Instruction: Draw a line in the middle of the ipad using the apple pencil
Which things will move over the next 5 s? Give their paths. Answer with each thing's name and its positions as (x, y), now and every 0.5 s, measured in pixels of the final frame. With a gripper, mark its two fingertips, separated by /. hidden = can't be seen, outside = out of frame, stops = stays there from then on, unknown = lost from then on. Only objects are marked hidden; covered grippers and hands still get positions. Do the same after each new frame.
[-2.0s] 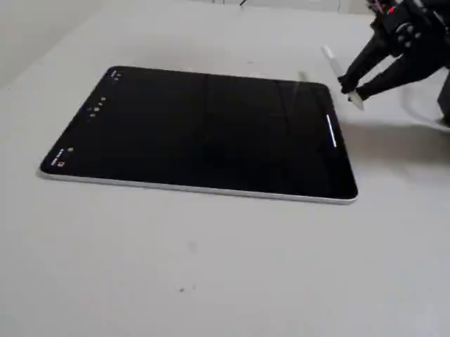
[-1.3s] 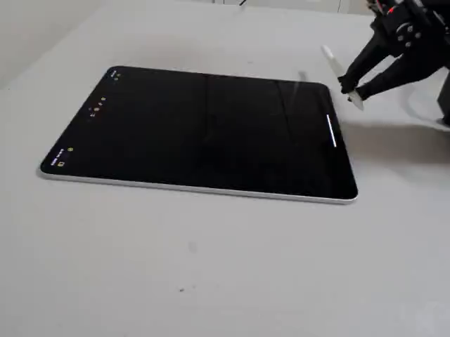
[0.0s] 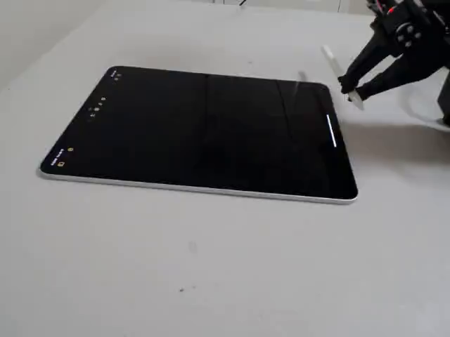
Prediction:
white Apple Pencil: (342, 77) (314, 49) (271, 6) (196, 7) (162, 28) (129, 50) (127, 51) (147, 54) (170, 57) (200, 58) (222, 58)
black robot gripper: (344, 85)/(355, 95) (322, 63)/(326, 71) (273, 15)/(269, 23) (195, 14)/(194, 20) (167, 40)/(164, 49) (138, 67)/(134, 77) (136, 71)/(132, 83) (156, 74)/(151, 88) (179, 78)/(176, 93) (208, 80)/(205, 95) (230, 81)/(226, 96)

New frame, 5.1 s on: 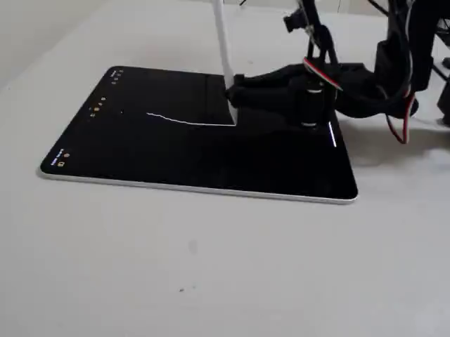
white Apple Pencil: (226, 58) (226, 58) (226, 58) (226, 58) hidden hidden hidden hidden (361, 23) (355, 46) (348, 76)
black robot gripper: (233, 81)/(230, 96) (233, 81)/(230, 96) (233, 81)/(230, 96) (233, 81)/(230, 96) outside outside outside outside (354, 13)/(367, 26) (353, 44)/(366, 56) (351, 82)/(364, 93)

